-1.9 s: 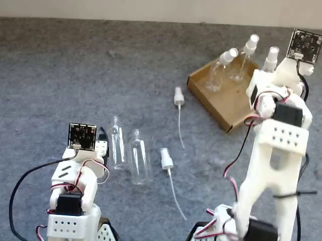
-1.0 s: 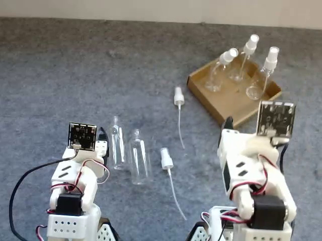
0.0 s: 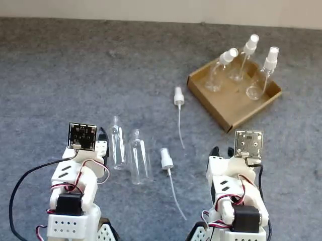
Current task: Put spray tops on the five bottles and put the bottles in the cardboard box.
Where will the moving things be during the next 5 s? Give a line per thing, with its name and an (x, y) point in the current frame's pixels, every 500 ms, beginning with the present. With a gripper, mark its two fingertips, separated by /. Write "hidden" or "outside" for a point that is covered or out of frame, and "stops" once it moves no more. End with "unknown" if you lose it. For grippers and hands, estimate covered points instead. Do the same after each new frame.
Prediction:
clear plastic bottle: (139, 158) (139, 158) (139, 158) (139, 158) (139, 158) (139, 158) (139, 158) (141, 159) (143, 159) (146, 149) (148, 135)
left gripper: (97, 129)/(101, 127) (97, 129)/(101, 127) (92, 128)/(97, 126) (81, 125)/(93, 122) (78, 125)/(91, 123) (68, 123)/(81, 120) (59, 122)/(72, 118) stops
right gripper: (216, 147)/(230, 147) (188, 152)/(193, 151) (187, 149)/(192, 148) (189, 141)/(193, 140) (175, 142)/(181, 139) (156, 147)/(167, 141) (137, 152)/(153, 143) (129, 161)/(150, 152) (132, 162)/(153, 154) (136, 152)/(156, 146) (138, 137)/(158, 131)

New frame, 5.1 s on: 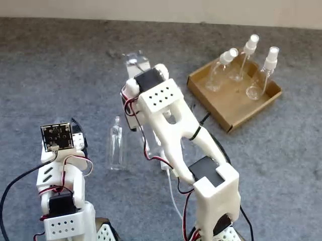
clear plastic bottle: (149, 132) (164, 115) (192, 122) (202, 148) hidden hidden hidden hidden hidden hidden hidden
right gripper: (139, 134)/(159, 128) (154, 121)/(175, 111) (183, 136)/(204, 123) (197, 159)/(216, 148) (202, 171)/(220, 161) (202, 176)/(219, 166) (200, 179)/(218, 170) (199, 179)/(217, 170) (198, 174)/(216, 165) (197, 173)/(215, 164) (197, 176)/(215, 167)

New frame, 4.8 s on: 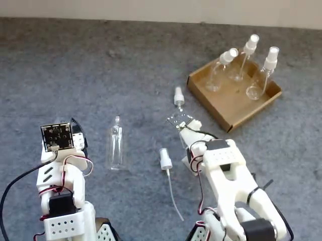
white spray top with tube: (169, 174) (169, 174) (169, 174) (169, 174) (169, 174) (169, 174) (169, 174) (169, 174) (169, 174) (169, 174) (150, 176)
left gripper: (59, 122)/(72, 118) (59, 122)/(72, 118) (67, 121)/(80, 118) (75, 121)/(88, 118) (82, 120)/(96, 117) (88, 135)/(102, 136) (105, 146)/(119, 150) (138, 154)/(152, 161) (155, 156)/(172, 163) (156, 155)/(175, 161) (153, 156)/(162, 160)
right gripper: (197, 176)/(215, 167) (197, 176)/(215, 167) (197, 166)/(217, 158) (196, 156)/(219, 149) (196, 146)/(221, 141) (200, 144)/(225, 141) stops

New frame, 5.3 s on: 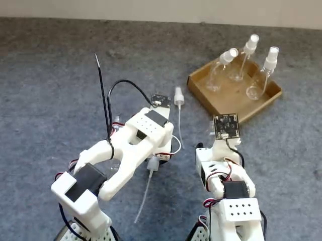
clear plastic bottle: (215, 142) (215, 142) (215, 142) (214, 142) (211, 142) (208, 142) (191, 132) (174, 128) (165, 128) (170, 125) (179, 123)
white spray top with tube: (150, 176) (153, 164) (156, 151) (158, 132) (158, 120) (158, 108) (148, 90) (136, 68) (132, 58) stops
left gripper: (153, 156)/(162, 160) (155, 144)/(165, 147) (158, 130)/(167, 133) (158, 109)/(168, 113) (154, 100)/(167, 103) (149, 90)/(166, 93) (133, 77)/(153, 78) (115, 59)/(138, 58) (110, 51)/(135, 49) stops
right gripper: (199, 144)/(226, 141) (199, 144)/(226, 141) (199, 144)/(226, 141) (199, 143)/(225, 141) (196, 143)/(222, 140) (193, 143)/(219, 139) (175, 130)/(202, 124) (159, 125)/(185, 117) (150, 126)/(175, 116) (154, 122)/(180, 113) (162, 117)/(190, 111)

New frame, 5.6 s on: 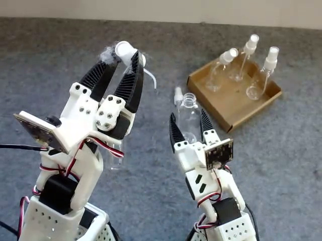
white spray top with tube: (135, 60) (149, 65) (153, 73) (156, 81) (159, 83) (166, 75) (148, 78) (153, 83) (164, 78) (159, 77) (154, 78)
left gripper: (113, 53)/(138, 51) (124, 59)/(152, 58) (128, 67)/(157, 68) (129, 76)/(159, 78) (133, 77)/(164, 79) (144, 66)/(170, 67) (121, 72)/(151, 74) (127, 77)/(157, 78) (141, 71)/(168, 72) (135, 71)/(163, 72) (129, 72)/(158, 74)
right gripper: (172, 112)/(202, 108) (170, 109)/(201, 105) (169, 109)/(200, 104) (169, 110)/(198, 104) stops

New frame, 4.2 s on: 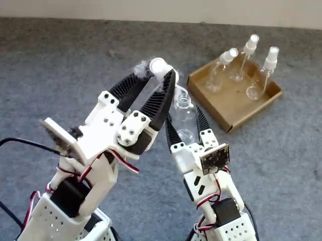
white spray top with tube: (168, 76) (153, 78) (158, 78) (177, 89) (187, 97) (187, 101) (186, 104) (184, 106) (186, 105) stops
left gripper: (146, 68)/(173, 70) (128, 72)/(157, 74) (133, 71)/(162, 73) (160, 77)/(183, 82) (177, 83)/(196, 89) (179, 87)/(196, 93) (178, 90)/(195, 97) (177, 92)/(193, 100) (172, 95)/(193, 107) (165, 99)/(191, 113) (152, 102)/(180, 119)

